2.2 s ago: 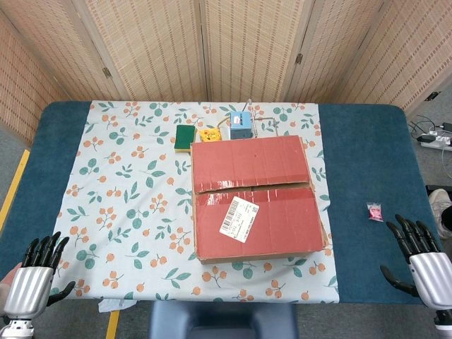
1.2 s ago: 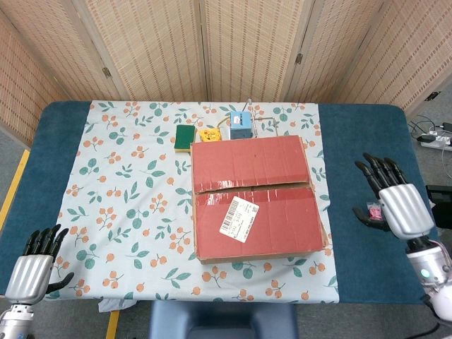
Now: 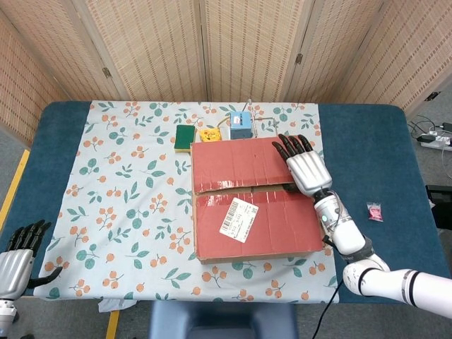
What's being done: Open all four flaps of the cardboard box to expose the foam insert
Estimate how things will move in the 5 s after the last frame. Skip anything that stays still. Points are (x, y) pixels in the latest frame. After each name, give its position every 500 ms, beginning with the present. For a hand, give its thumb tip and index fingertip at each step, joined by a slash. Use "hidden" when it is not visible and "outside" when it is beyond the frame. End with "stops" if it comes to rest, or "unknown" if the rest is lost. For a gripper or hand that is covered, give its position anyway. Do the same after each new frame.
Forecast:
left robot hand: (61, 268)/(50, 223) (52, 265)/(38, 220) (48, 260)/(33, 217) (43, 260)/(28, 216) (45, 260)/(29, 216) (48, 258)/(33, 216) (49, 256)/(35, 215) (49, 256)/(35, 215) (50, 256)/(36, 215) (51, 256)/(39, 215) (54, 255)/(42, 214)
right robot hand: (282, 185)/(273, 143) (275, 151)/(269, 106) (293, 80)/(296, 30) (299, 84)/(301, 35) (295, 136)/(293, 91) (289, 169)/(289, 141) (296, 185)/(291, 171) (304, 196)/(293, 184) (306, 202)/(293, 186) (315, 215)/(298, 192) (339, 263)/(313, 222)

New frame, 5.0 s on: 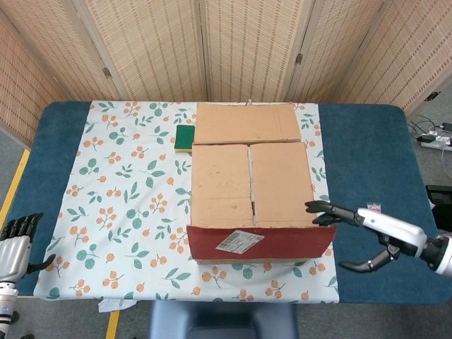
left robot hand: (54, 255)/(42, 214) (57, 255)/(47, 213) (57, 255)/(45, 214) (54, 255)/(42, 214) (52, 255)/(39, 214) (50, 256)/(36, 215) (48, 256)/(34, 214) (50, 256)/(36, 214) (55, 256)/(42, 214) (61, 257)/(51, 215) (65, 257)/(57, 214)
right robot hand: (339, 263)/(313, 222) (348, 313)/(316, 254) (333, 258)/(313, 217) (292, 216)/(284, 192) (241, 211)/(239, 194) (239, 212)/(238, 196) (240, 211)/(241, 196) (251, 205)/(252, 187) (280, 192)/(282, 177) (332, 190)/(338, 184) (381, 199)/(381, 189)

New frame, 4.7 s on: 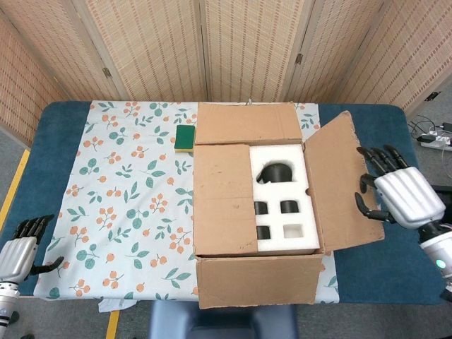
left robot hand: (63, 258)/(54, 215) (66, 256)/(59, 213) (71, 234)/(69, 191) (123, 213)/(138, 186) (177, 206)/(192, 198) (217, 203)/(229, 201) (230, 195)/(240, 194) (241, 190)/(248, 191) (249, 189)/(254, 191) (250, 189)/(253, 192) (249, 188)/(250, 192)
right robot hand: (357, 194)/(363, 191) (397, 202)/(393, 189) (403, 210)/(408, 177) (424, 226)/(443, 182) (434, 227)/(451, 188) outside outside outside outside outside outside

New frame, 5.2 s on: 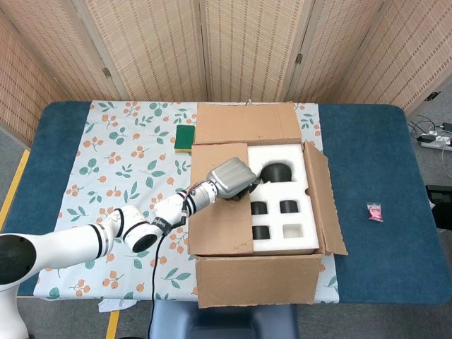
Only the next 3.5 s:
left robot hand: (249, 188)/(250, 191) (247, 186)/(249, 188) (237, 175)/(241, 173) (213, 161)/(216, 160) (190, 152)/(193, 152) (159, 144)/(164, 145) (116, 139)/(124, 140) (52, 182)/(56, 147)

